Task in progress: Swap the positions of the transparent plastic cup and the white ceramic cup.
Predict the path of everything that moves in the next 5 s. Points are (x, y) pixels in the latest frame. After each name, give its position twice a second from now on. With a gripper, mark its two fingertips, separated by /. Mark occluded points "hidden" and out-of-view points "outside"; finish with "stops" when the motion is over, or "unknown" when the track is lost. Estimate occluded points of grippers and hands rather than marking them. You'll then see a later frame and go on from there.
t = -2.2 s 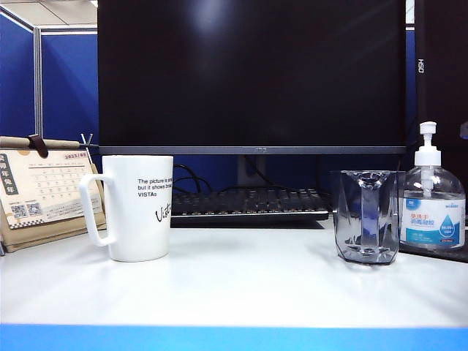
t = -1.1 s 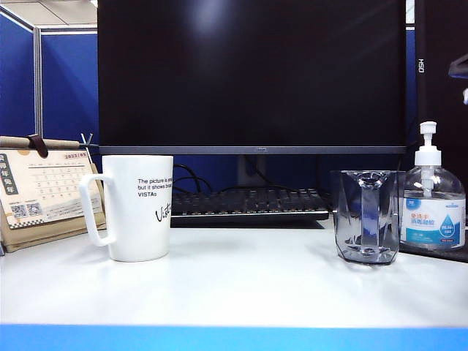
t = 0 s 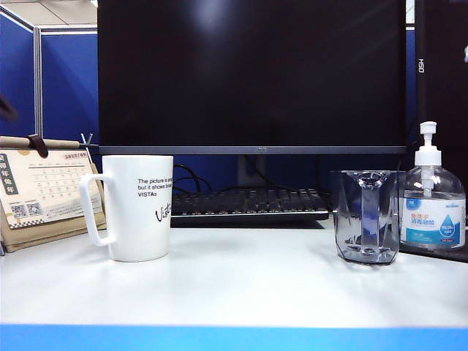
white ceramic cup: (135, 207) (135, 207) (135, 207) (135, 207) (135, 207) (140, 206) (153, 205) (155, 204) (153, 204) (148, 203) (147, 204)
robot's left gripper: outside/(16, 119) (40, 196)/(74, 184) (50, 214)/(95, 208) (58, 192)/(102, 187) (63, 203)/(106, 202) (70, 192)/(113, 191) (89, 206)/(130, 207) (95, 207)/(127, 208) (101, 209)/(122, 210) (107, 206)/(113, 206) (109, 204)/(112, 204)
robot's right gripper: outside (461, 13)/outside (461, 18)/outside (461, 18)/outside (461, 18)/outside (461, 18)/outside (461, 40)/outside (459, 104)/outside (462, 102)/outside (465, 102)/outside (463, 114)/outside

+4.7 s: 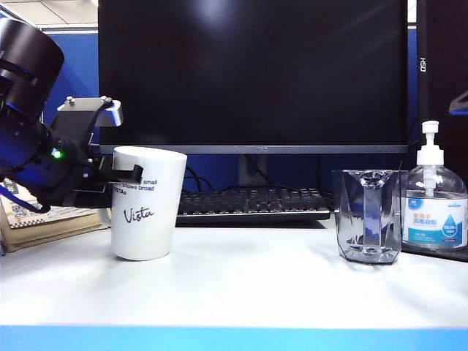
white ceramic cup: (146, 203) (148, 206) (149, 207) (149, 208) (149, 208) (147, 208) (141, 207) (141, 209) (164, 203) (195, 193) (232, 185)
transparent plastic cup: (367, 216) (367, 216) (367, 216) (367, 216) (367, 216) (364, 215) (371, 210) (374, 205) (372, 195) (369, 183) (367, 164)
robot's left gripper: (109, 203)/(113, 203) (111, 207)/(115, 207) (115, 214)/(119, 213) (114, 216)/(118, 216) (114, 216)/(118, 216) (113, 215)/(117, 215) (101, 216)/(105, 216) (108, 219)/(112, 219) (134, 224)/(137, 223) (172, 223)/(175, 222) (202, 199)/(205, 198)
robot's right gripper: (467, 98)/outside (457, 132)/outside (400, 173)/(440, 217) (353, 168)/(390, 200) (350, 184)/(387, 213) (336, 190)/(366, 214) (340, 207)/(356, 220) (341, 195)/(343, 197) (329, 199)/(332, 201) (325, 197)/(328, 198) (337, 171)/(339, 172)

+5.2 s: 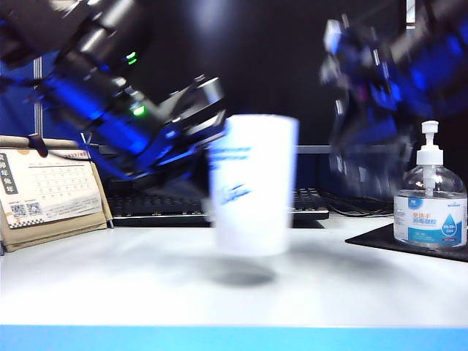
white ceramic cup: (252, 184) (288, 163) (324, 144) (347, 170) (359, 197) (392, 193) (396, 211) (407, 216) stops
transparent plastic cup: (369, 151) (359, 78) (350, 9) (350, 9) (350, 10) (351, 10) (351, 10) (348, 10) (346, 10) (311, 35) (219, 81)
robot's left gripper: (222, 197)/(225, 196) (250, 159)/(253, 158) (290, 164)/(294, 163) (310, 193)/(314, 192) (323, 210)/(327, 208) (354, 217)/(358, 215) (352, 220)/(361, 218) (338, 239)/(368, 231) (300, 254)/(333, 250) (185, 192)/(217, 187) (15, 110)/(54, 105)
robot's right gripper: (335, 140)/(337, 140) (318, 33)/(320, 34) outside outside outside outside outside/(323, 0) outside outside (281, 14)/(283, 16) (180, 66)/(182, 68)

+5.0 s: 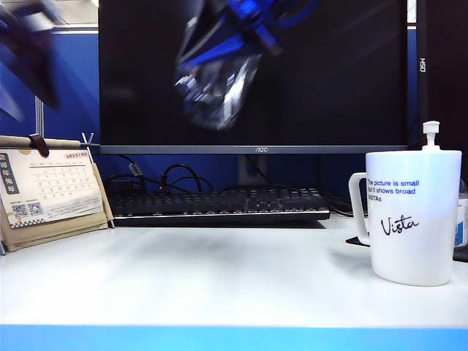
transparent plastic cup: (219, 80) (160, 147) (130, 191) (132, 206) (135, 208) (134, 209) (126, 217) (119, 222) stops
robot's left gripper: (16, 111)/(55, 106) outside outside outside outside outside outside outside outside outside outside
robot's right gripper: (180, 65)/(183, 67) (120, 131)/(123, 132) (84, 173)/(87, 174) (90, 188)/(93, 190) (101, 205)/(104, 206) (88, 213)/(92, 214) (80, 231)/(95, 236) (63, 244)/(101, 254) (67, 253)/(108, 263) (73, 234)/(112, 246) (108, 238)/(145, 248)

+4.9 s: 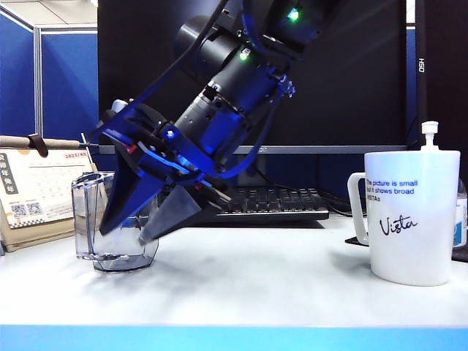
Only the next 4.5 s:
robot's right gripper: (104, 234)/(140, 244) (131, 163)/(166, 176) outside outside outside outside outside outside stops

